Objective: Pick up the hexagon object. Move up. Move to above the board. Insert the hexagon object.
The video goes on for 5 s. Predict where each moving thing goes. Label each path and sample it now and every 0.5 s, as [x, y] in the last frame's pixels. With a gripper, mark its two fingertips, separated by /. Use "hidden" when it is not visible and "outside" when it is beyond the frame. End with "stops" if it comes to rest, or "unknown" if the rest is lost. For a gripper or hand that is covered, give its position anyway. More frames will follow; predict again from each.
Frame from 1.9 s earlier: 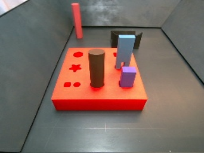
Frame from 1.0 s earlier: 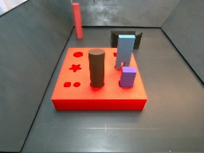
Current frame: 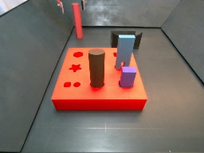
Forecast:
red hexagonal peg: [77, 21] [75, 21] [76, 20] [75, 20] [72, 15] [68, 10] [66, 7] [64, 4] [63, 3] stops
gripper: [83, 11]/[65, 13] [78, 12]/[70, 14] [79, 12]/[71, 13] [79, 11]/[71, 12] [78, 1]/[69, 2] outside outside outside stops

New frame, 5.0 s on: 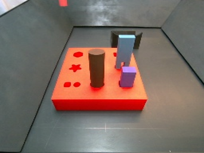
red hexagonal peg: [63, 3] [63, 3] [63, 3] [63, 3] [63, 3] [66, 4] [73, 6] [80, 8] [84, 10] [80, 13] [69, 17]

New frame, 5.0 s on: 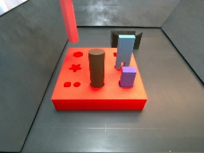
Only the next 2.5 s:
red hexagonal peg: [69, 17] [76, 26] [75, 27] [76, 30] [76, 31] [74, 35]
gripper: outside [82, 14]/[69, 14] [81, 15]/[69, 16] [83, 18]/[70, 18] [82, 19]/[69, 19] [81, 28]/[69, 28]

